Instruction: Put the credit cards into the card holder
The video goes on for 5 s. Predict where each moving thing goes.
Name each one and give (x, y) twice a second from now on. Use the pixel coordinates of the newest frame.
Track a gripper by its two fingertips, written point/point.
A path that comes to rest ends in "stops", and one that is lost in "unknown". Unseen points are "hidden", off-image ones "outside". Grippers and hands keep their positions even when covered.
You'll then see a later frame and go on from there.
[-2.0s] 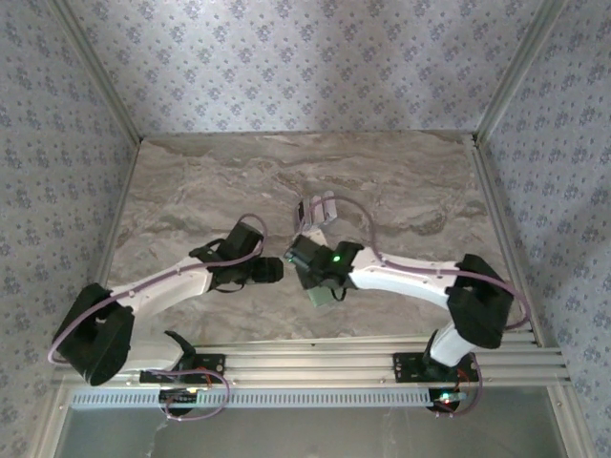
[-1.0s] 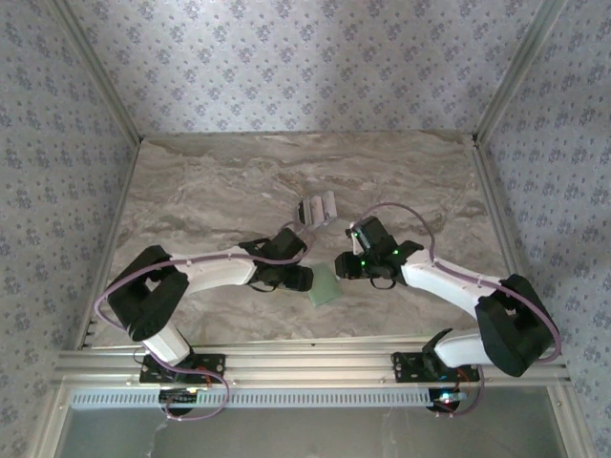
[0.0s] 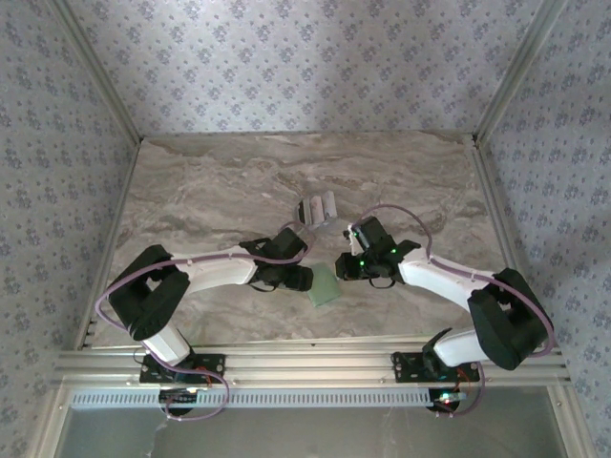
robot's right gripper: (338, 270)/(342, 270) (335, 271)/(336, 271) (326, 279)/(326, 279) (322, 278)/(322, 278) (325, 276)/(325, 276) (323, 277)/(324, 277) (323, 278)/(323, 278) (319, 279)/(320, 279) (322, 280)/(323, 279) (325, 282)/(326, 282) (326, 277)/(327, 277)

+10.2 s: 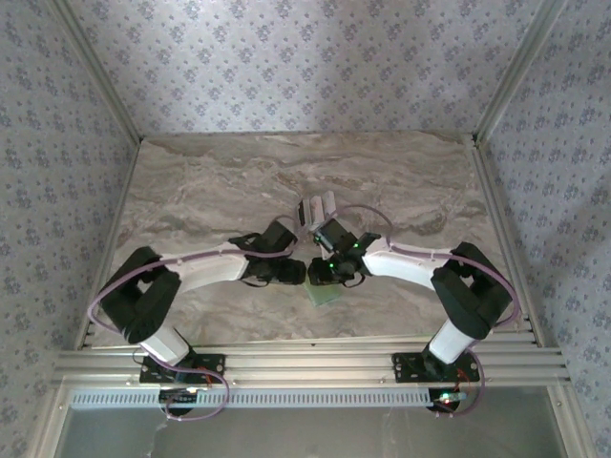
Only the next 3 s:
robot's left gripper: (278, 275)/(300, 276) (211, 233)/(244, 222) (163, 247)/(198, 235) (162, 235)/(196, 227) (163, 227)/(197, 221) (165, 222)/(198, 216) (166, 223)/(198, 217)
robot's right gripper: (314, 279)/(324, 278) (314, 248)/(346, 243) (398, 213)/(433, 221) (410, 224)/(444, 228) (401, 221)/(435, 219) stops

